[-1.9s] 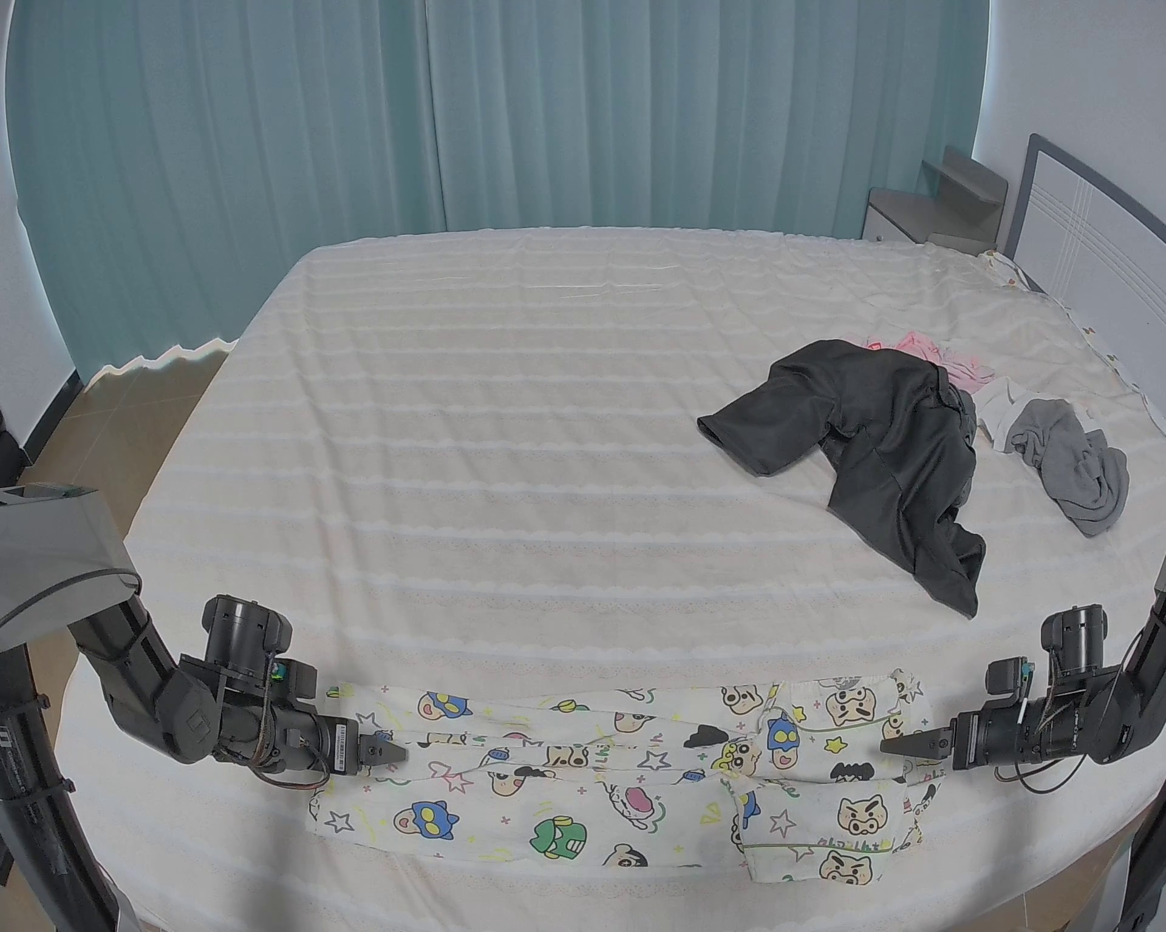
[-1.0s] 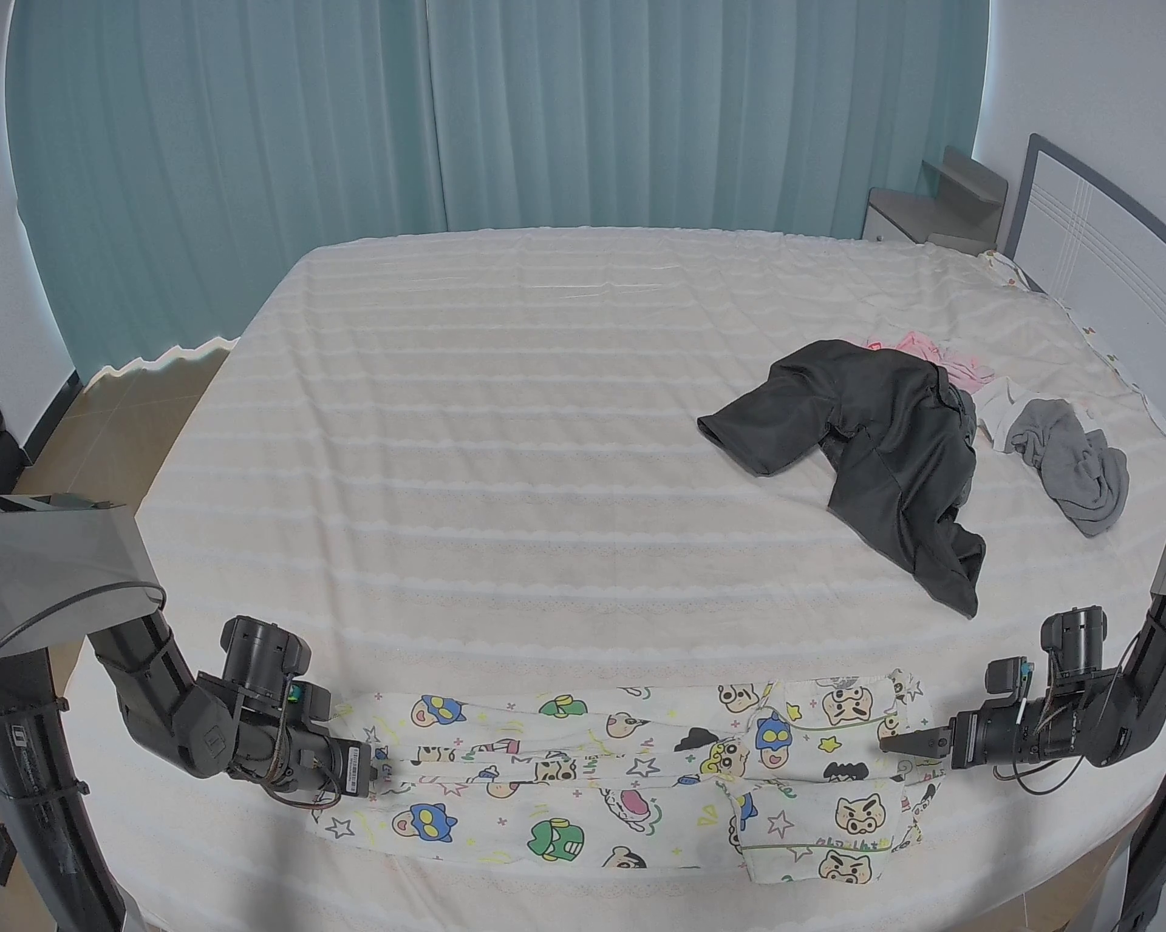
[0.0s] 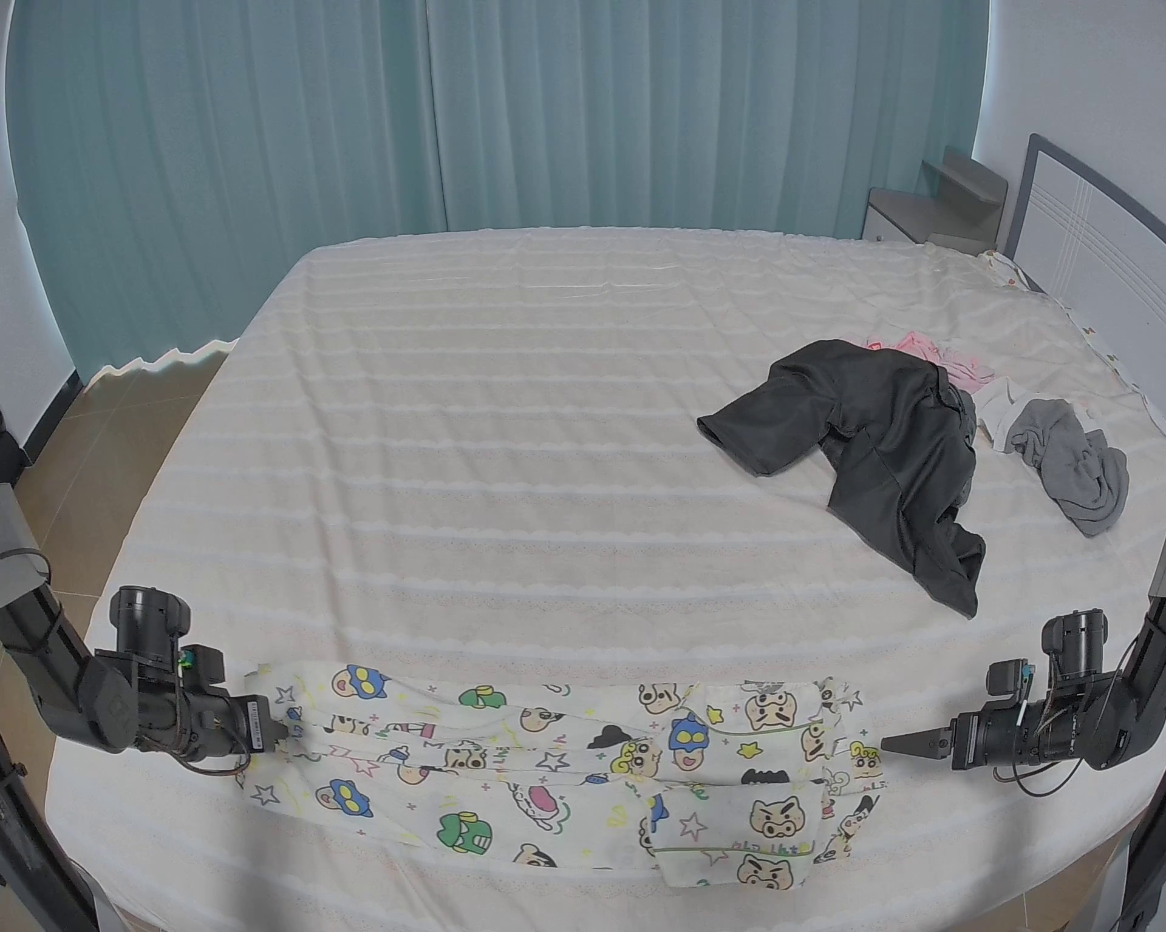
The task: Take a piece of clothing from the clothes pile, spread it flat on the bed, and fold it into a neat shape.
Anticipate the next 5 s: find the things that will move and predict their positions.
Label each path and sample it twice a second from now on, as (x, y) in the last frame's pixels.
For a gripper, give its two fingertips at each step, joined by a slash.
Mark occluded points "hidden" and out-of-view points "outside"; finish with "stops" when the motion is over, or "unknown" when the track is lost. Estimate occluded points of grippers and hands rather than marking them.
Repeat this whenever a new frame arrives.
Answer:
white cartoon-print shirt: (559, 772) (448, 763) (385, 757) (395, 757) (444, 757) (473, 766) (479, 767) (479, 766) (479, 766) (481, 728) (481, 715)
robot's left gripper: (276, 729)/(281, 728) (175, 696)/(178, 694) (94, 672)/(96, 669) (175, 664)/(179, 661) (325, 673)/(331, 672) (485, 699)/(493, 697) (509, 723)/(561, 713) (473, 716)/(576, 687) (357, 724)/(437, 685) (322, 735)/(391, 695) (310, 712)/(368, 670)
robot's right gripper: (884, 735)/(928, 729) (884, 735)/(928, 729) (886, 733)/(929, 727) (887, 732)/(930, 727) (888, 731)/(930, 726) (887, 733)/(929, 728) (885, 736)/(927, 730) (884, 739)/(926, 733) (863, 733)/(905, 727) (756, 695)/(808, 699) (653, 701)/(717, 699)

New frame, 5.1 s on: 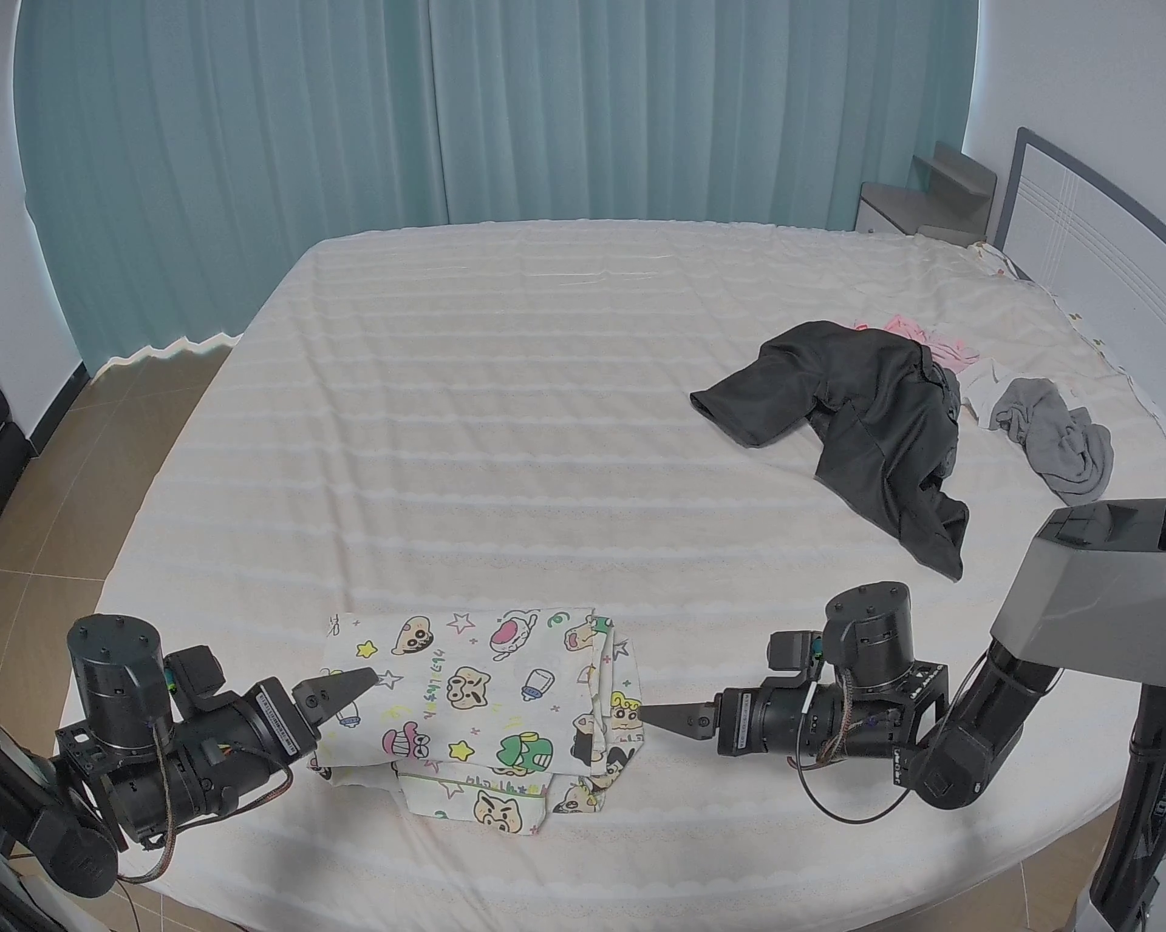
white cartoon-print shirt: (481, 714) (541, 717) (572, 728) (574, 730) (579, 732) stops
robot's left gripper: (308, 717)/(365, 674) (310, 729)/(368, 686) (311, 734)/(370, 691) (314, 738)/(373, 696) (316, 742)/(376, 699) (317, 745)/(377, 703) (319, 746)/(380, 704) (346, 687)/(419, 670) (399, 691)/(461, 680) (435, 701)/(496, 685) (487, 708)/(492, 707)
robot's right gripper: (640, 702)/(705, 698) (622, 715)/(689, 709) (648, 730)/(716, 724) (652, 754)/(720, 747) (680, 762)/(684, 761) (704, 774)/(707, 773) (702, 786)/(731, 782) (707, 744)/(771, 743) (683, 697)/(749, 704) (650, 706)/(718, 710) (672, 705)/(677, 706)

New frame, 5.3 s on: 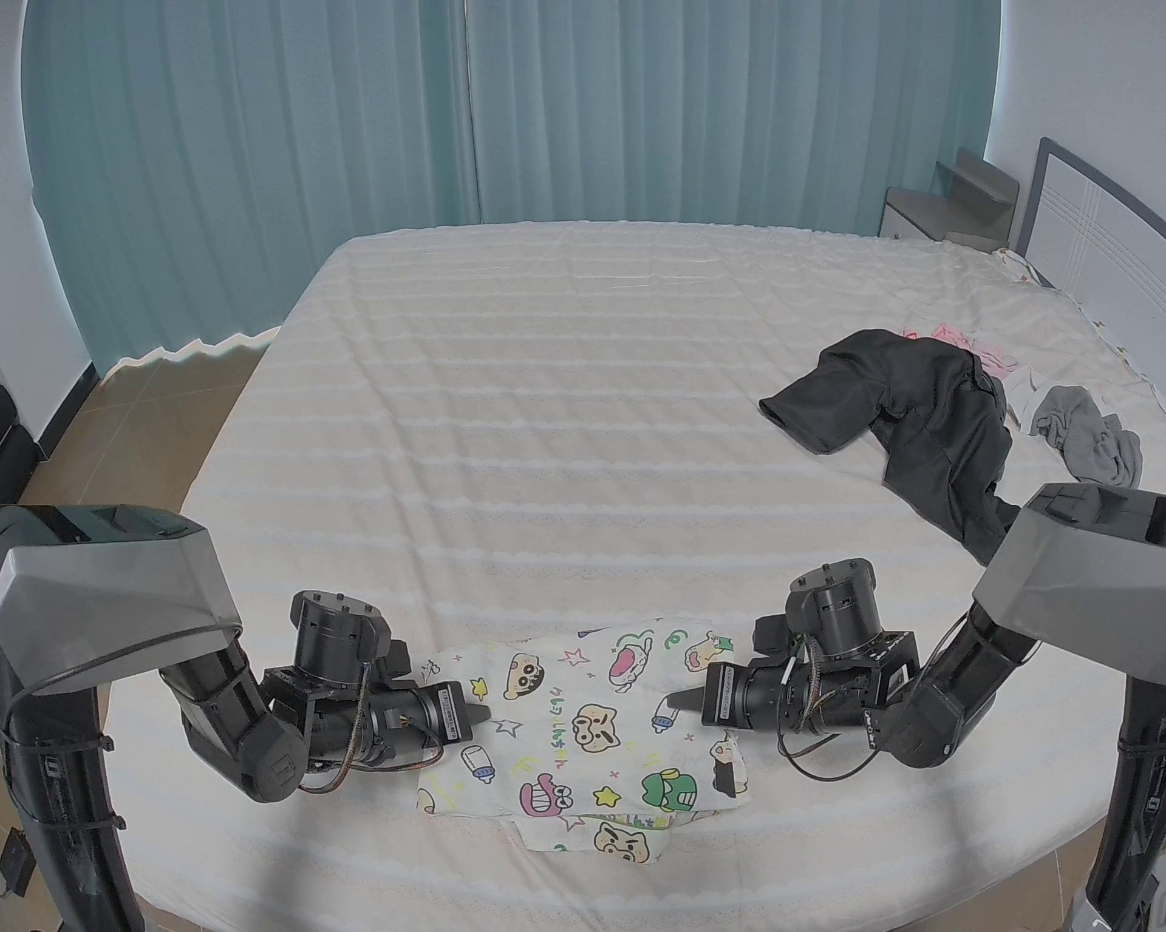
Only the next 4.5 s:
white cartoon-print shirt: (583, 734) (599, 723) (610, 717) (634, 719) (649, 726) (636, 748) (629, 761) stops
robot's left gripper: (478, 708)/(484, 707) (504, 693)/(510, 692) (520, 682)/(526, 680) (549, 685)/(556, 684) (567, 694)/(574, 693) (551, 716)/(558, 715) (526, 736)/(564, 727) (438, 711)/(513, 686) (314, 633)/(381, 592) (133, 623)/(196, 581)
robot's right gripper: (669, 690)/(674, 691) (678, 677)/(683, 679) (688, 670)/(693, 672) (713, 668)/(718, 669) (727, 678)/(732, 680) (724, 707)/(729, 708) (716, 725)/(726, 727) (732, 713)/(801, 731) (857, 624)/(919, 651) (1025, 642)/(1075, 653)

